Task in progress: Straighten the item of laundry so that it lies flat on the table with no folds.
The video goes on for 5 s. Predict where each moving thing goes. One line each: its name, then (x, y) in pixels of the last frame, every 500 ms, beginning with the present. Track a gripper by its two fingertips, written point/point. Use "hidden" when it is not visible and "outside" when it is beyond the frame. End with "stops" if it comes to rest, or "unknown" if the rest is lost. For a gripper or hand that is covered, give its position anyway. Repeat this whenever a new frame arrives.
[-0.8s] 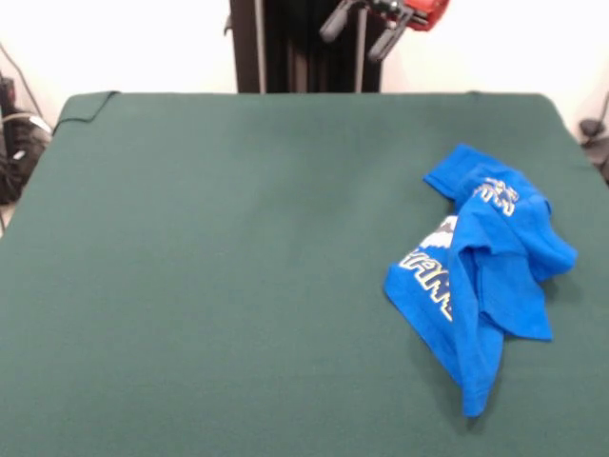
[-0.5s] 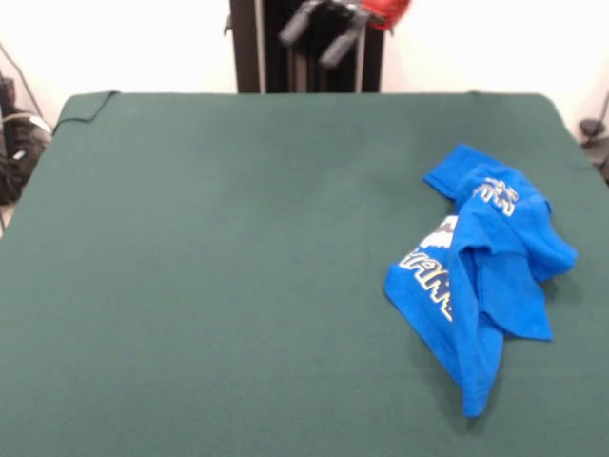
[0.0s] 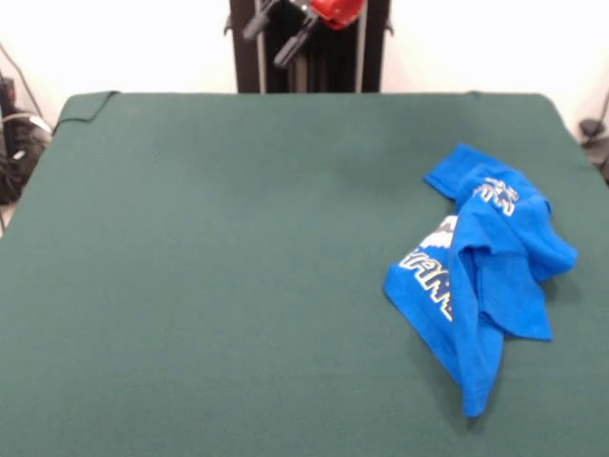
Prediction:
blue printed T-shirt: (481, 267) (481, 267) (481, 267) (481, 267) (481, 267) (483, 268) (490, 272) (504, 284) (514, 304) (520, 316) (519, 313)
gripper: (277, 62)/(254, 43) (317, 98)/(291, 80) (372, 154)/(343, 137) (423, 199)/(394, 182) (458, 226)/(429, 209) (475, 235)/(446, 218) (495, 240)/(464, 225) (527, 254)/(490, 240) (559, 302)/(517, 296) (578, 314)/(534, 309) (547, 285)/(517, 275)

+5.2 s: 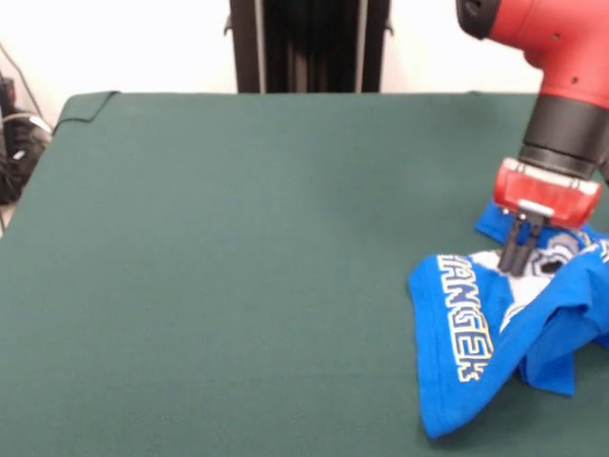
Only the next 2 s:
blue printed T-shirt: (514, 310) (506, 312) (494, 308) (470, 284) (457, 277)
gripper: (514, 273)/(512, 273) (489, 274)/(489, 274) (455, 263)/(455, 263) (396, 239)/(396, 239) (360, 240)/(360, 240)

